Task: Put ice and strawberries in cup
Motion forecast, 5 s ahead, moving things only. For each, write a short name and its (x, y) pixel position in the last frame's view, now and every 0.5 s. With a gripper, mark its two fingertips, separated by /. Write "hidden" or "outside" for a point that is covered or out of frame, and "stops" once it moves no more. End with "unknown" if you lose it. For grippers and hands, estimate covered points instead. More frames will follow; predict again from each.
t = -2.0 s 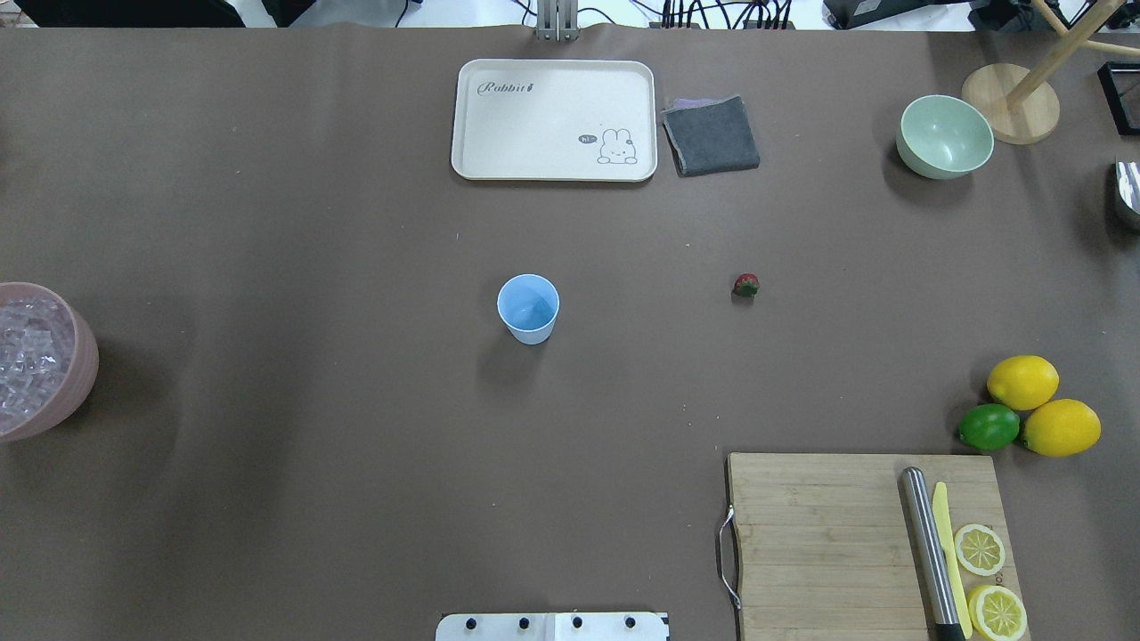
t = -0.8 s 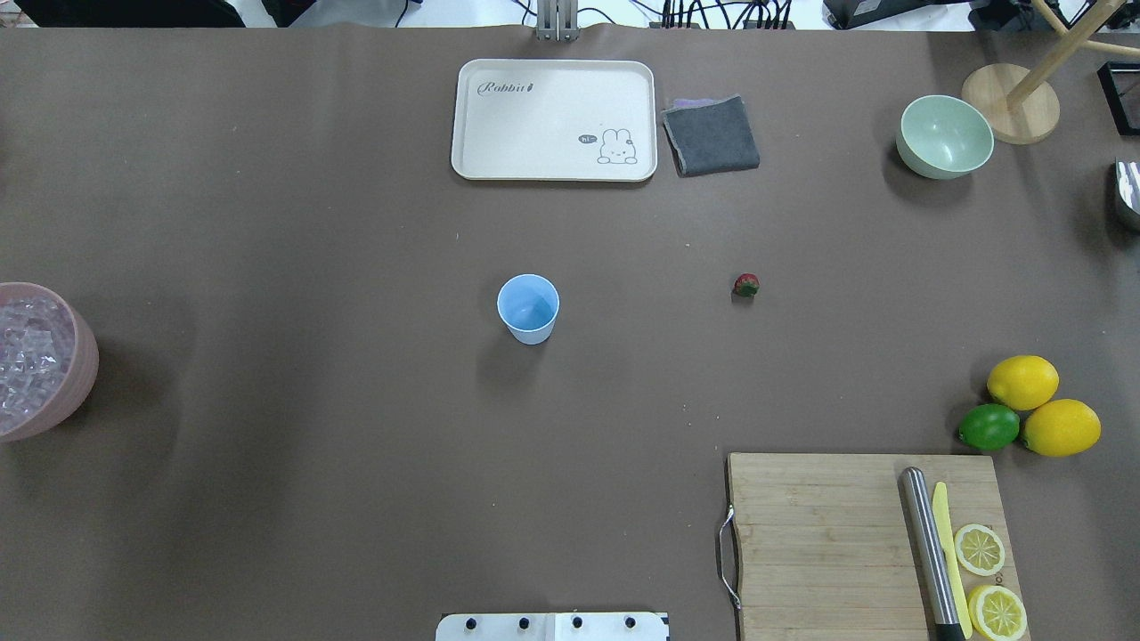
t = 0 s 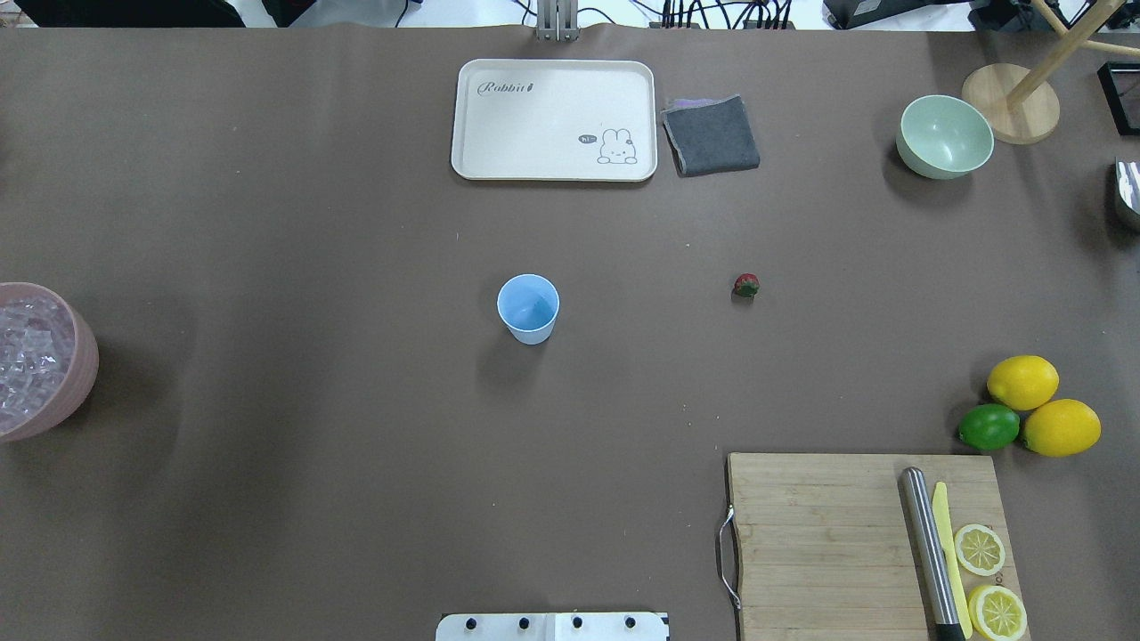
robot's left gripper: outside outside outside outside outside outside outside outside/(15, 377) outside/(27, 392) outside/(30, 404) outside/(32, 406)

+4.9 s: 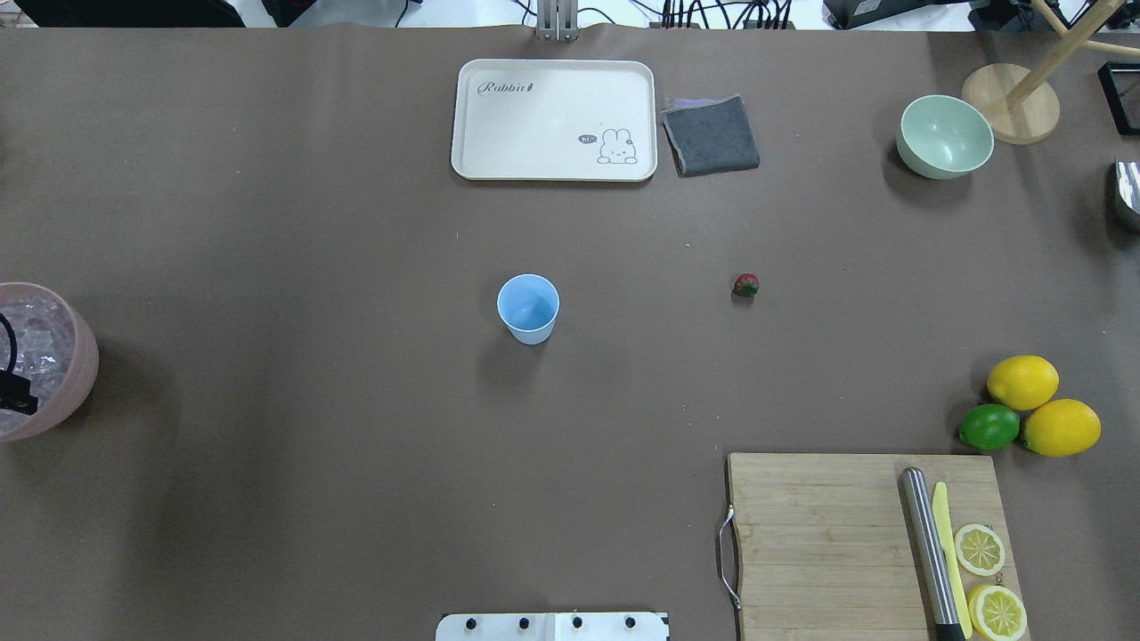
clear ice cube: hidden hidden hidden hidden hidden hidden hidden hidden (77, 264) (276, 230) (419, 246)
robot's left gripper: outside/(32, 406) outside/(37, 409) outside/(42, 411) outside/(44, 412) outside/(45, 416) (5, 420)/(43, 416) outside/(32, 415) outside/(21, 358) (77, 247)/(115, 246) (263, 224)/(302, 221) (429, 248)/(466, 246)

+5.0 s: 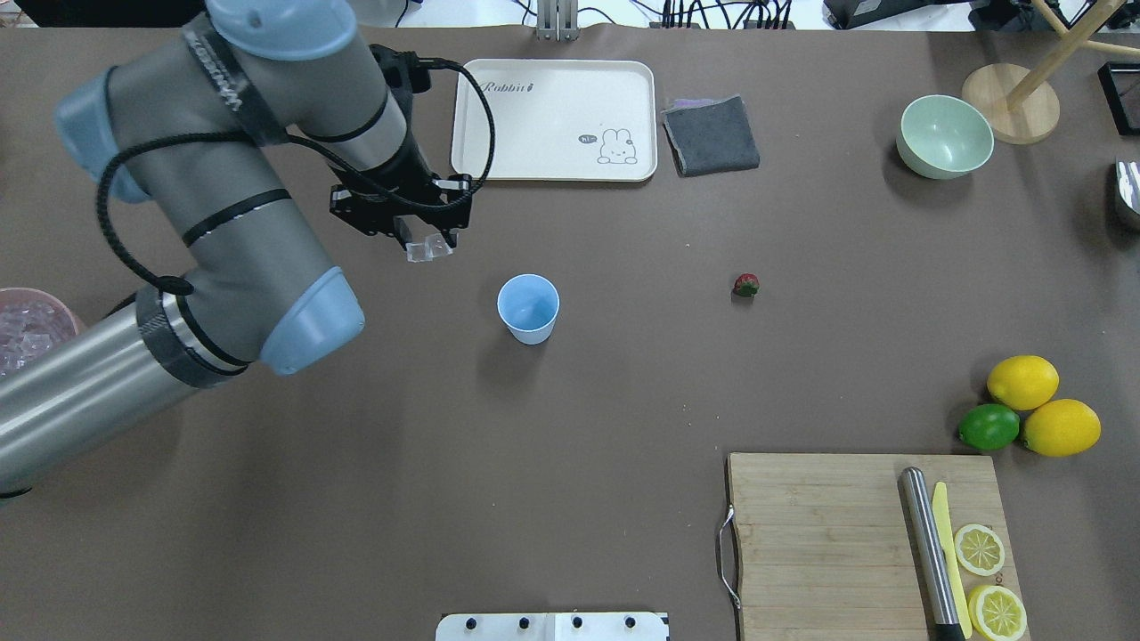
clear ice cube: (427, 247) (478, 270) (524, 294) (525, 322) stops
robot's left gripper: (436, 250)/(473, 248) (503, 272)/(538, 270) (500, 281)/(548, 279) (441, 268)/(512, 268) (280, 251)/(354, 258) (103, 265)/(176, 285) outside/(38, 298) outside outside outside outside

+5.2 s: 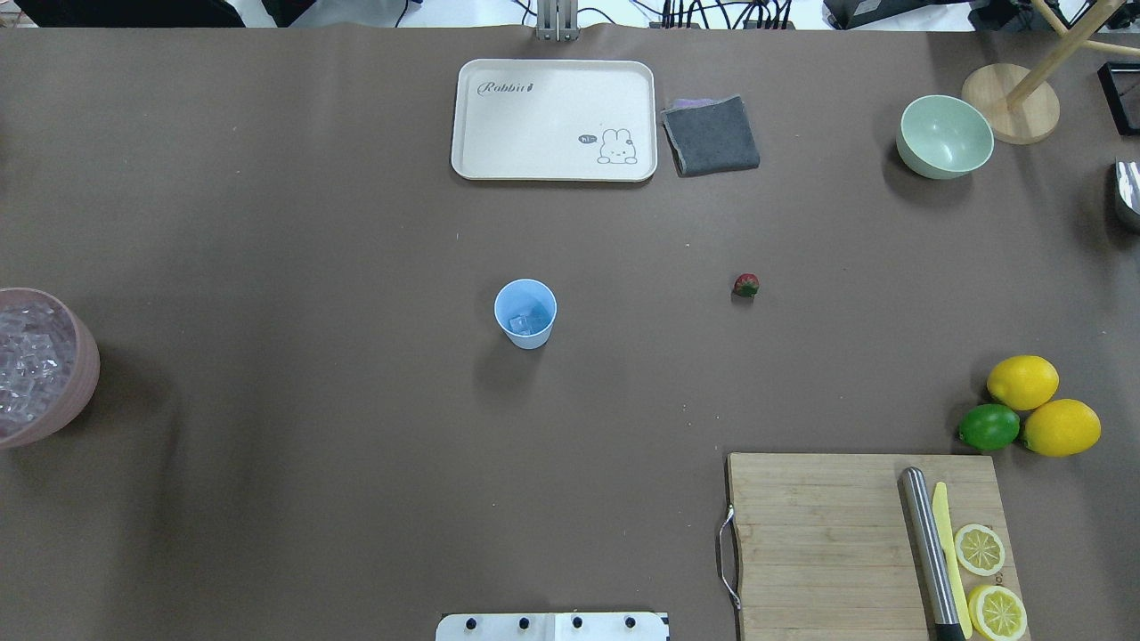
clear ice cube: hidden hidden hidden hidden hidden hidden (312, 280) (403, 293) (487, 303) (512, 302) (524, 320)
robot's left gripper: outside outside outside outside outside (41, 369)/(54, 356) (250, 291)/(264, 280) (434, 295)/(449, 287) (504, 310)/(519, 302) (504, 305)/(529, 295) (454, 290)/(520, 264)
robot's right gripper: outside outside outside outside outside outside outside outside outside (1092, 251)/outside (932, 248)/(995, 237)

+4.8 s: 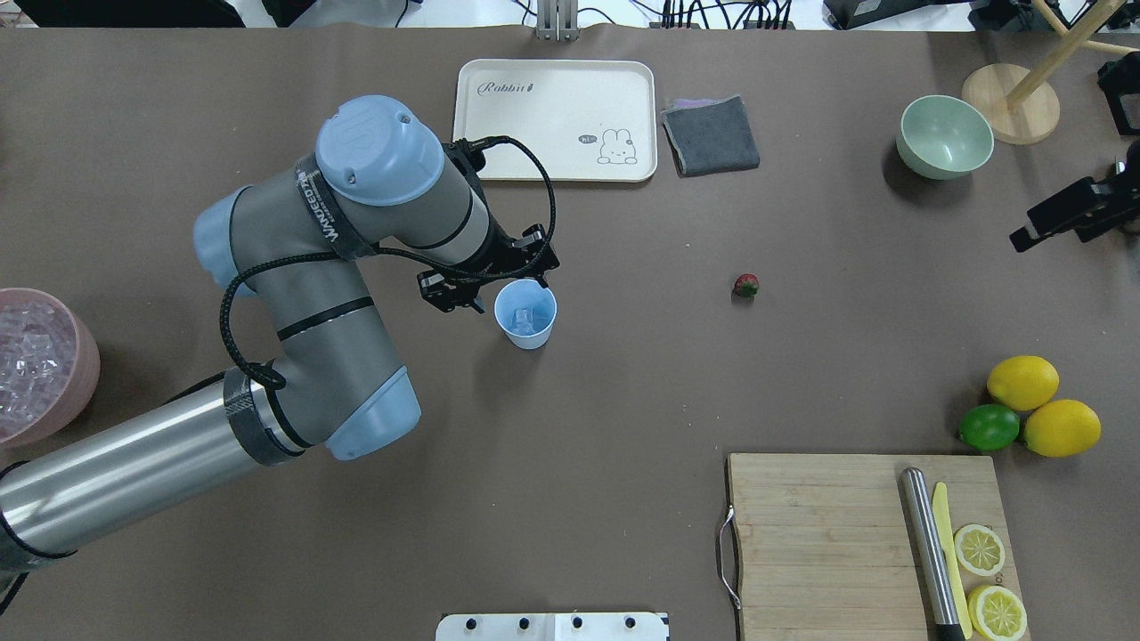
robot's left gripper: (486, 302)/(536, 283) (412, 275)/(479, 252) (327, 253)/(396, 239) (308, 253)/(379, 240) (307, 253)/(378, 239) (306, 252)/(377, 239) (292, 237)/(363, 224) (201, 190)/(277, 193) (166, 178)/(243, 186) stops
robot's right gripper: (1017, 246)/(1076, 236) (850, 264)/(914, 254) (746, 285)/(807, 280) (720, 282)/(776, 277) (719, 284)/(769, 280) (730, 290)/(754, 288) (713, 278)/(735, 276) (640, 279)/(663, 281) (533, 307)/(558, 311) (503, 304)/(528, 308) (495, 295)/(543, 303)

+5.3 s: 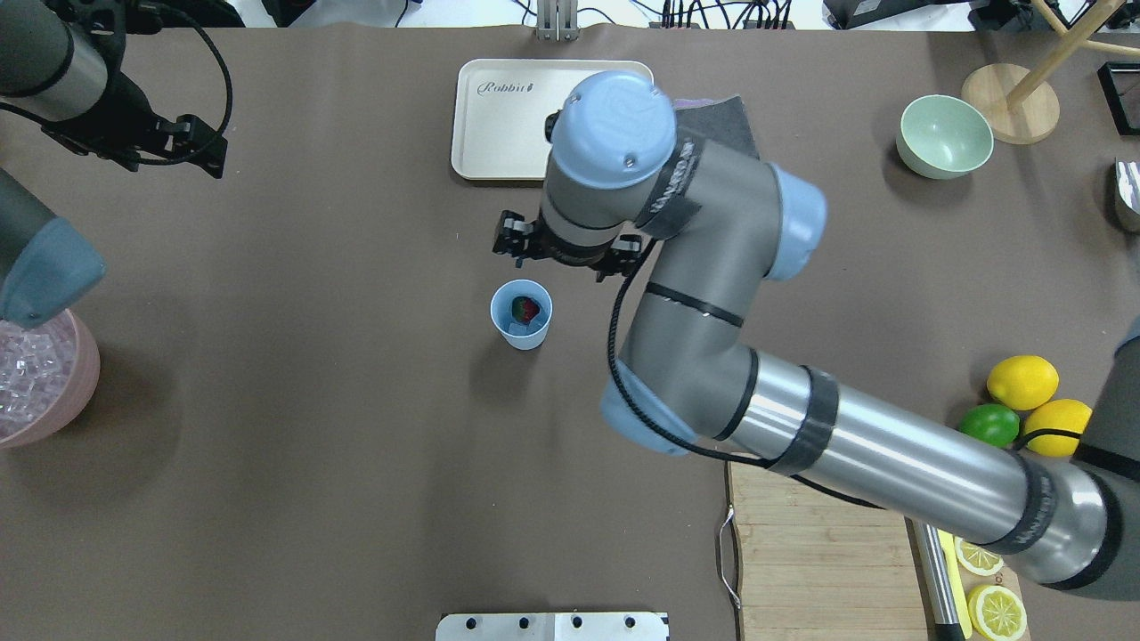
robot's left gripper: (137, 161)/(215, 169) outside/(52, 111) outside outside outside outside outside outside outside stops
robot's right gripper: (520, 265)/(593, 278) (786, 206)/(860, 203) (1104, 205)/outside outside outside outside outside outside outside stops

